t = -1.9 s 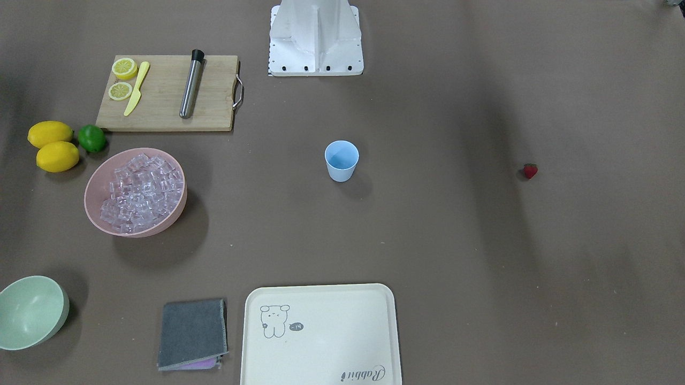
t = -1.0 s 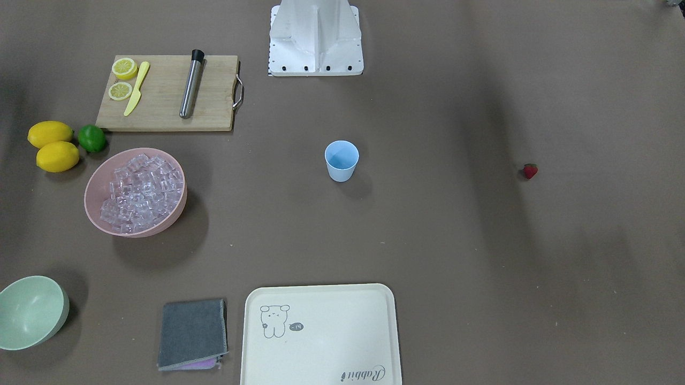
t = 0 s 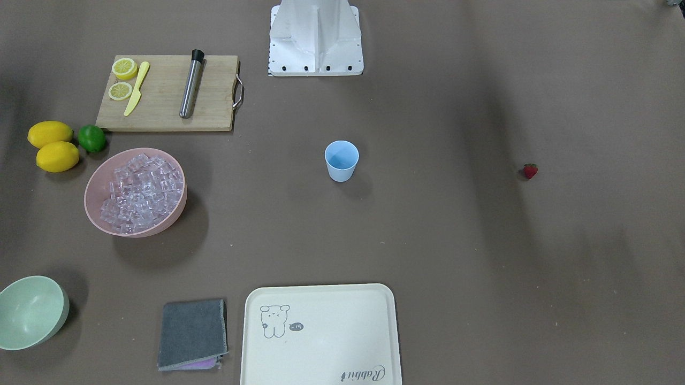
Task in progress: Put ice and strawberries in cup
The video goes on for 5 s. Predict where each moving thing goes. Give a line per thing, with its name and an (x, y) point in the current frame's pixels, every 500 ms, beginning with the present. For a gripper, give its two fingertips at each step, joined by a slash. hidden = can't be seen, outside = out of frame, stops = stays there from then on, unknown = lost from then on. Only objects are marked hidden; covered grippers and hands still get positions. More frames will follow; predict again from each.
robot's right gripper: outside outside outside outside outside (9, 174)/outside (95, 181)/(52, 189) (145, 180)/(104, 190) (150, 188)/(109, 197) (150, 194)/(110, 201) (156, 198)/(118, 205)

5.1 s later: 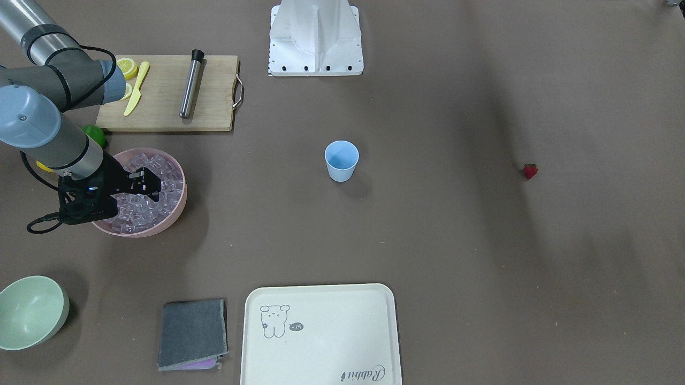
clear ice cube: (152, 201) (152, 201) (150, 202) (147, 203) (172, 195) (233, 176) (293, 157) (322, 150) (337, 148) (338, 148) (338, 156)
robot's right gripper: (157, 198)/(119, 205) (158, 199)/(121, 205) (152, 201)/(131, 205) (148, 203)/(138, 205) (154, 197)/(144, 200) (206, 178)/(196, 181) (297, 155)/(288, 158) (339, 143)/(330, 147) (345, 148)/(336, 151) (350, 144)/(332, 151) (356, 142)/(319, 155)

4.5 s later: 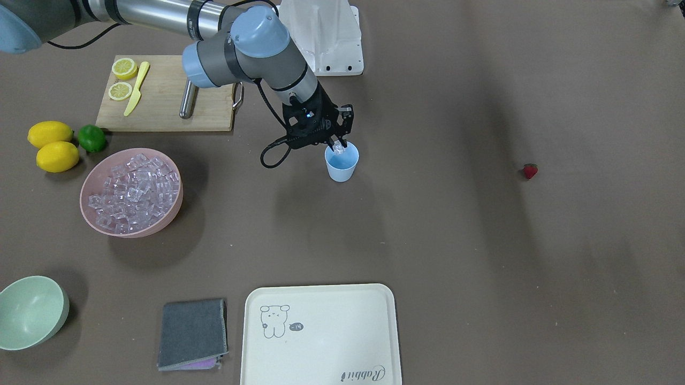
clear ice cube: (338, 148) (338, 156) (337, 164) stops
robot's right gripper: (351, 144)/(331, 151) (356, 143)/(319, 155) (314, 161)/(275, 173) (251, 183)/(211, 196) (196, 184)/(152, 193) (145, 185)/(100, 188) (156, 189)/(114, 181) (153, 195)/(113, 185) (161, 194)/(126, 185) stops

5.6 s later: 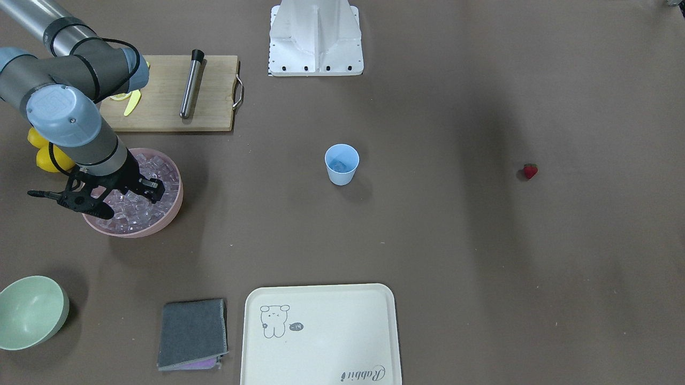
clear ice cube: (155, 198) (181, 186) (206, 174) (241, 163) (304, 153) (324, 157) (338, 162) (347, 166) stops
robot's left gripper: outside outside outside outside outside outside outside outside outside outside/(684, 182) (670, 181)/(632, 175)
robot's right gripper: (150, 199)/(131, 194) (141, 199)/(130, 196) (168, 182)/(158, 181) (258, 161)/(247, 162) (321, 151)/(312, 153) (344, 149)/(334, 151) (348, 149)/(337, 151) (361, 149)/(325, 156) (351, 148)/(311, 156) (283, 166)/(242, 175) (196, 172)/(155, 183)

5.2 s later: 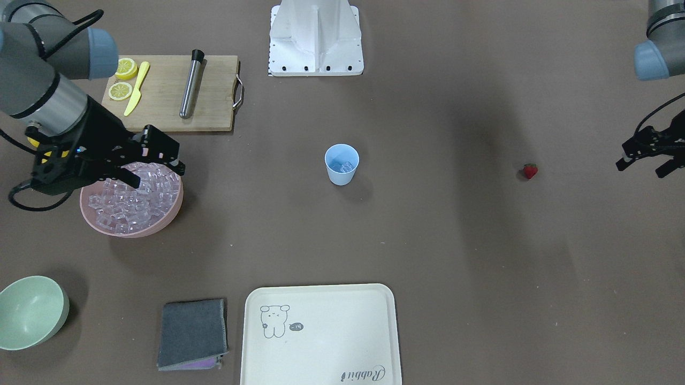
red strawberry: (530, 171) (530, 171) (530, 171) (530, 171) (530, 171) (530, 171) (528, 171) (520, 172) (490, 167) (417, 154) (383, 151)
robot's left gripper: (642, 176)/(607, 169) (592, 169)/(558, 162) (565, 170)/(530, 161) (554, 174)/(520, 165) (548, 175)/(519, 168) (540, 176)/(524, 172) (536, 175)/(525, 172) (534, 175)/(523, 172) (489, 177)/(477, 175) (419, 159)/(407, 157) (371, 138)/(358, 136)
robot's right gripper: (165, 174)/(123, 186) (127, 170)/(86, 183) (124, 171)/(83, 183) (124, 172)/(83, 184) (123, 172)/(82, 183) (124, 172)/(83, 183) (124, 172)/(83, 183) (124, 172)/(84, 183) (110, 181)/(68, 191) (78, 196)/(33, 206) (55, 199)/(8, 210)

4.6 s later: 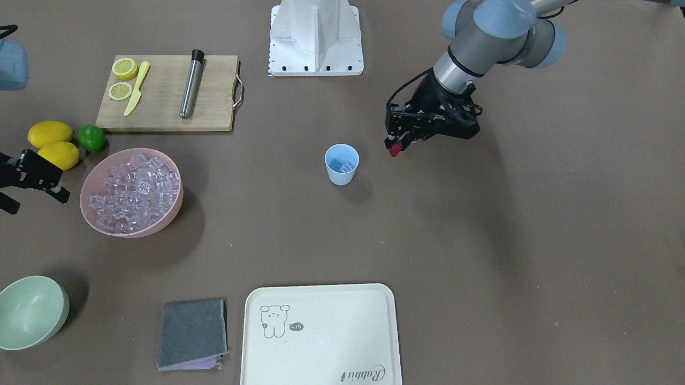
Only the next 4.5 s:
red strawberry: (395, 150) (378, 152) (361, 154) (345, 156) (338, 166) (339, 168) stops
robot's left gripper: (402, 152)/(391, 150) (362, 137)/(349, 135) (349, 147)/(336, 146) (352, 157)/(340, 156) (359, 157)/(334, 154) (386, 166)/(348, 161) (454, 196)/(414, 191) (537, 215)/(496, 213) (629, 206)/(585, 208) outside/(683, 172)
robot's right gripper: (68, 199)/(21, 209) (54, 199)/(6, 209) (52, 197)/(5, 208) (52, 197)/(5, 207) (52, 196)/(5, 207) (44, 197)/outside (21, 200)/outside outside outside outside

